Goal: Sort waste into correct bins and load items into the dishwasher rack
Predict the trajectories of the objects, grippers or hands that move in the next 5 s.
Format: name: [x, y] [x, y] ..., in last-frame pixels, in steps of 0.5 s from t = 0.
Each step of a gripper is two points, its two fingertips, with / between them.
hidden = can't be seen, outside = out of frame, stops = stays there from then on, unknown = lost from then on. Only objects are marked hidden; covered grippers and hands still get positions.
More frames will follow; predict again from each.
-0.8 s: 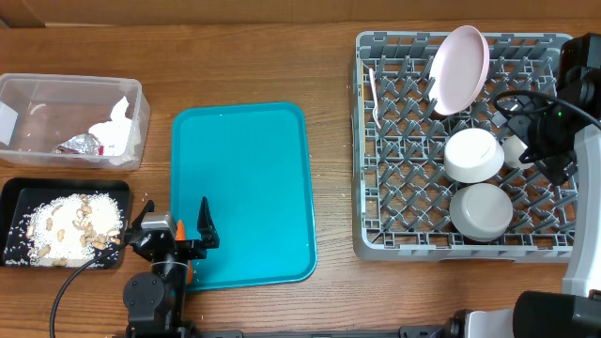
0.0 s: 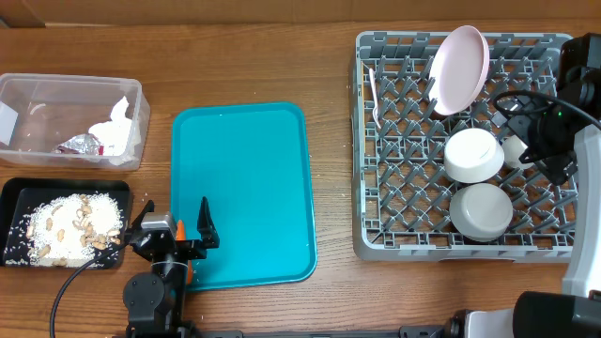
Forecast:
robot's right gripper: [500, 127]/[541, 166] [541, 138]/[583, 188] [522, 174]/[561, 209] [452, 189]/[487, 199] [439, 188]/[482, 188] [443, 185]/[487, 186] [436, 190]/[486, 189] stops

